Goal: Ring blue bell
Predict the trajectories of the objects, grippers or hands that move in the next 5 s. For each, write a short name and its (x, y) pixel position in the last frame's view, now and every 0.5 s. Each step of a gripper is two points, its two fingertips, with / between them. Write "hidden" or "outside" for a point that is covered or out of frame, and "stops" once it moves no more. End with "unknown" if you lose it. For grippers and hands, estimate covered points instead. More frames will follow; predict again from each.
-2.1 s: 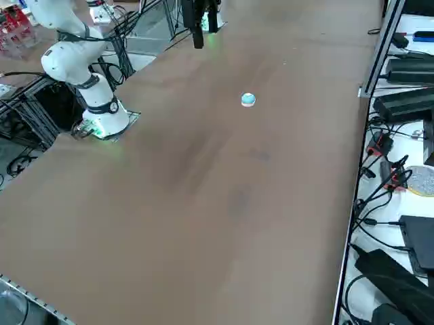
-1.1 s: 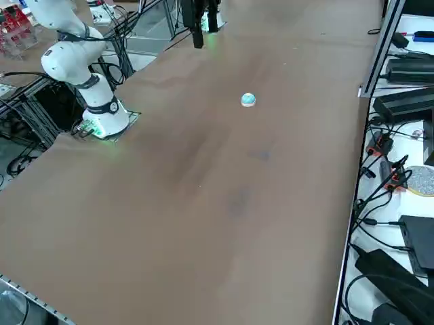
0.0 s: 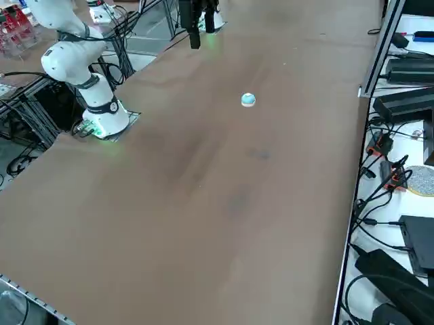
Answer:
black two-finger gripper: (195, 48)/(210, 32) (199, 52)/(210, 40) (203, 56)/(210, 49) (207, 59)/(212, 54) (215, 55)/(219, 51) (232, 61)/(235, 58) (246, 71)/(249, 68) (244, 83)/(248, 80) (244, 88)/(248, 85) (245, 91)/(248, 88) (245, 93)/(248, 90)

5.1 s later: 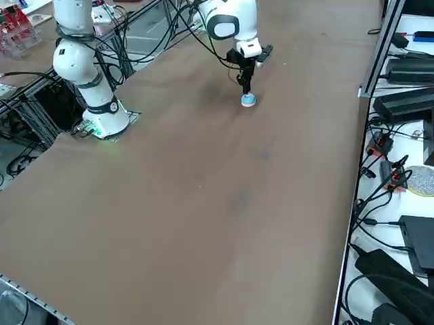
black two-finger gripper: (245, 94)/(248, 91) (246, 95)/(249, 92) (247, 96)/(250, 93) (248, 96)/(251, 92) (249, 96)/(252, 92) (246, 82)/(249, 79) (243, 69)/(247, 65) (238, 61)/(245, 55) (227, 66)/(238, 54) (216, 68)/(230, 52) (204, 63)/(218, 47)

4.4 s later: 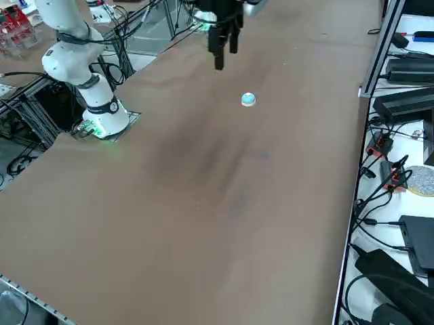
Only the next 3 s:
black two-finger gripper: (219, 69)/(233, 53) (207, 64)/(221, 48) (194, 60)/(209, 43) (186, 56)/(200, 40) (188, 57)/(202, 41) (190, 57)/(204, 41) (191, 58)/(205, 41)

